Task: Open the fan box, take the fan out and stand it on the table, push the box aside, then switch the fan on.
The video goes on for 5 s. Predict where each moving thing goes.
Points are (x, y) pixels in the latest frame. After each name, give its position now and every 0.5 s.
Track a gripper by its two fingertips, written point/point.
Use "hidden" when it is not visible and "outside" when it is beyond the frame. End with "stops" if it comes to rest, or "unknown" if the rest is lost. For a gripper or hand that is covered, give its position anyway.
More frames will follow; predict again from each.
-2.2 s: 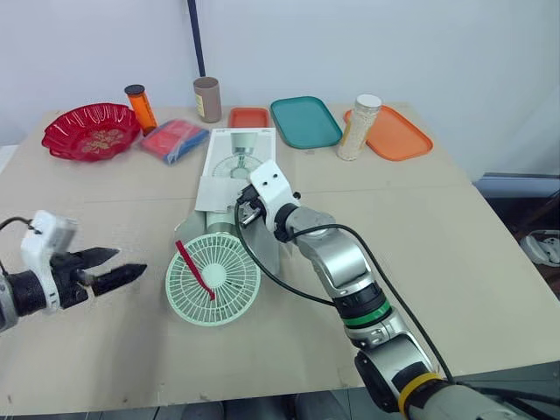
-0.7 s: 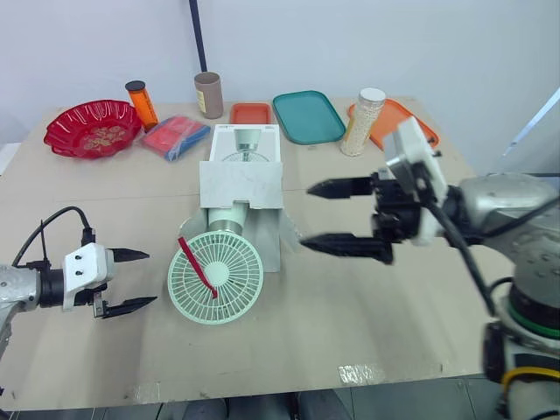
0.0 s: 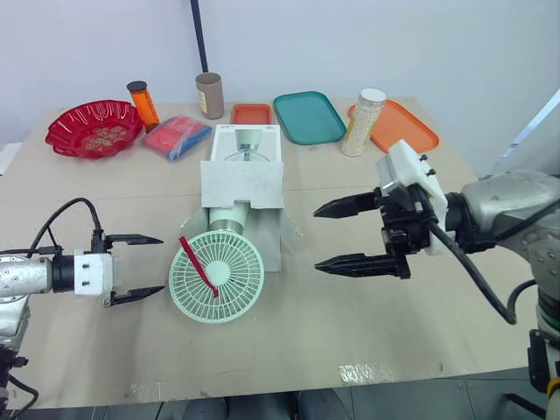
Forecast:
mint green desk fan: (217, 261) (217, 261) (217, 261) (223, 260) (222, 259) (224, 257) (225, 257) (220, 266) (207, 283) (173, 278) (140, 264)
left gripper: (164, 241)/(165, 286) (174, 248)/(170, 291) (182, 242)/(173, 281) (208, 249)/(193, 280) (214, 250)/(198, 273) (216, 248)/(200, 269) (217, 242)/(200, 264) (212, 243)/(193, 269) (200, 249)/(178, 281) (166, 244)/(147, 285) (127, 232)/(116, 276)
right gripper: (313, 214)/(314, 266) (306, 210)/(307, 261) (301, 204)/(300, 253) (299, 206)/(297, 255) (297, 209)/(297, 260) (297, 208)/(296, 259) (297, 205)/(295, 256) (297, 204)/(294, 254) (299, 202)/(296, 252) (302, 203)/(302, 260) (301, 203)/(303, 264)

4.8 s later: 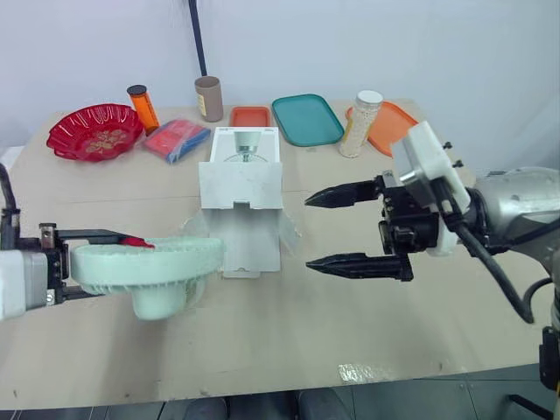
mint green desk fan: (152, 276) (123, 246) (93, 217) (63, 187) (82, 189) (100, 192) (113, 194) (120, 196) (126, 196) (131, 195) (125, 193)
white cardboard fan box: (243, 198) (243, 198) (243, 198) (243, 198) (247, 198) (251, 198) (256, 199) stops
left gripper: (145, 241)/(128, 288) (100, 220)/(99, 258) (54, 200)/(71, 227) (9, 179)/(42, 197) (34, 187)/(68, 201) (60, 195)/(94, 205) (79, 200)/(113, 209) (90, 203)/(123, 211) (99, 203)/(132, 211) (106, 204)/(144, 211) (102, 210)/(156, 216)
right gripper: (304, 203)/(305, 264) (296, 204)/(299, 265) (289, 204)/(293, 265) (282, 205)/(287, 266) (274, 183)/(271, 237) (266, 162)/(254, 208) (263, 152)/(247, 194) (262, 143)/(242, 184) (262, 138)/(241, 178) stops

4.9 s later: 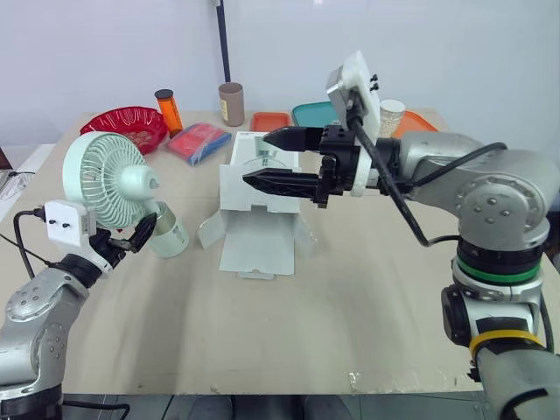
mint green desk fan: (125, 193) (123, 193) (121, 192) (118, 192) (114, 192) stops
white cardboard fan box: (258, 200) (258, 200) (258, 200) (256, 199) (254, 198) (252, 198) (252, 198) (253, 197) (257, 196) (268, 205) (296, 215)
left gripper: (101, 207)/(157, 213) (105, 220)/(156, 228) (104, 223)/(148, 229) (130, 226)/(169, 240) (155, 228)/(189, 251) (177, 229)/(207, 257) (182, 221)/(215, 245) (188, 214)/(223, 236) (198, 213)/(233, 236) (211, 209)/(246, 231) (235, 206)/(267, 233)
right gripper: (263, 138)/(242, 178) (262, 138)/(242, 179) (261, 139)/(242, 178) (273, 166)/(252, 204) (286, 192)/(262, 229) (295, 211)/(269, 245) (292, 201)/(268, 227) (289, 193)/(270, 210) (287, 195)/(282, 200) (306, 197)/(301, 203) (371, 216)/(363, 223)

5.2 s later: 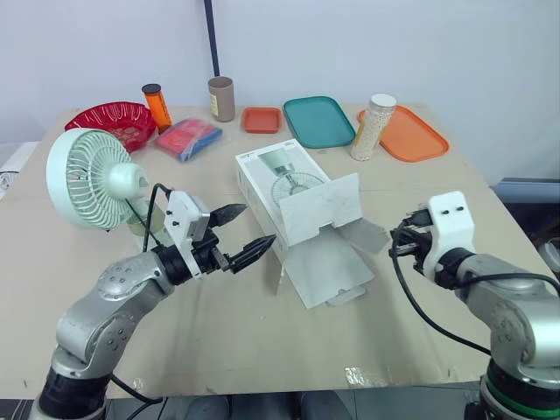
mint green desk fan: (112, 192) (112, 192) (112, 192) (116, 192) (118, 192) (118, 192) (118, 192) (118, 192) (118, 192) (118, 192) (124, 191)
white cardboard fan box: (304, 218) (304, 217) (303, 216) (307, 215) (334, 221) (399, 243) (439, 254) (468, 260) (478, 261) (473, 255) (476, 256)
left gripper: (248, 206)/(277, 234) (240, 207)/(270, 235) (237, 207)/(268, 234) (236, 207)/(268, 234) (245, 212)/(276, 241) (268, 217)/(288, 257) (280, 228)/(294, 271) (286, 238)/(298, 283) (287, 242)/(298, 288) (285, 244)/(296, 290) (283, 247)/(294, 292)
right gripper: (400, 224)/(391, 232) (375, 215)/(353, 229) (360, 208)/(335, 225) (359, 210)/(346, 220) (385, 224)/(380, 230) (453, 257)/(448, 261) (496, 270)/(491, 274) (526, 278)/(521, 283) (537, 280)/(527, 287) (544, 255)/(511, 276) (558, 293)/(535, 331)

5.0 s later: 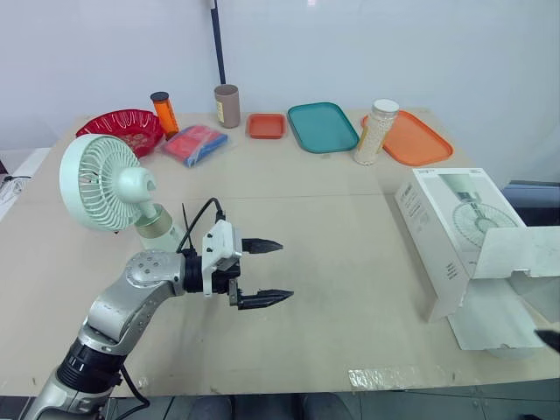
mint green desk fan: (124, 191) (124, 191) (124, 191) (124, 191) (124, 191) (124, 191) (124, 191) (124, 191) (125, 190) (132, 188) (174, 181)
left gripper: (283, 247)/(294, 292) (253, 246)/(271, 286) (206, 256)/(234, 287) (133, 274)/(174, 290) (71, 262)/(121, 269) (79, 235)/(128, 241) (84, 219)/(132, 227) (84, 206)/(132, 209) (87, 201)/(130, 205) (98, 197)/(134, 201) (141, 192)/(177, 195)
right gripper: (558, 293)/(535, 331) (440, 252)/(420, 294) (350, 226)/(334, 269) (316, 217)/(301, 258) (303, 201)/(288, 244) (295, 182)/(277, 221) (284, 173)/(264, 212) (285, 177)/(265, 215) (284, 181)/(265, 220) (283, 186)/(264, 225) (282, 188)/(260, 227)

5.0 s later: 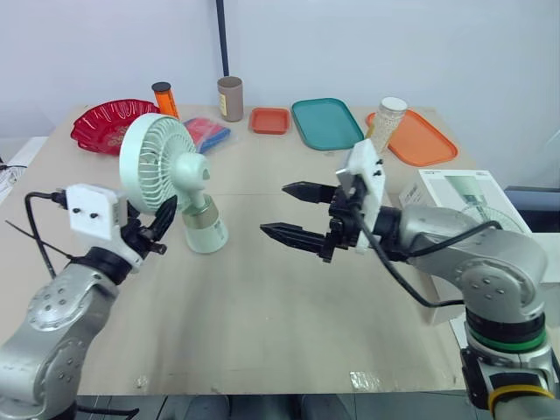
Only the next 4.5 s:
mint green desk fan: (174, 181) (205, 182) (221, 182) (227, 181) (229, 182) (229, 184) (226, 188) (224, 186) (225, 178) (239, 200)
left gripper: (141, 192)/(177, 195) (173, 189)/(207, 194) (188, 188)/(221, 194) (194, 187)/(227, 193) (196, 187)/(229, 193) (195, 187)/(229, 193) (187, 179)/(226, 188) (173, 191)/(212, 207) (147, 234)/(181, 260) (155, 245)/(181, 281)
right gripper: (282, 188)/(260, 227) (272, 187)/(247, 218) (262, 180)/(234, 208) (256, 181)/(230, 204) (252, 185)/(234, 201) (249, 190)/(238, 198) (246, 192)/(236, 202) (245, 192)/(235, 201) (246, 187)/(237, 195) (259, 207)/(251, 217)

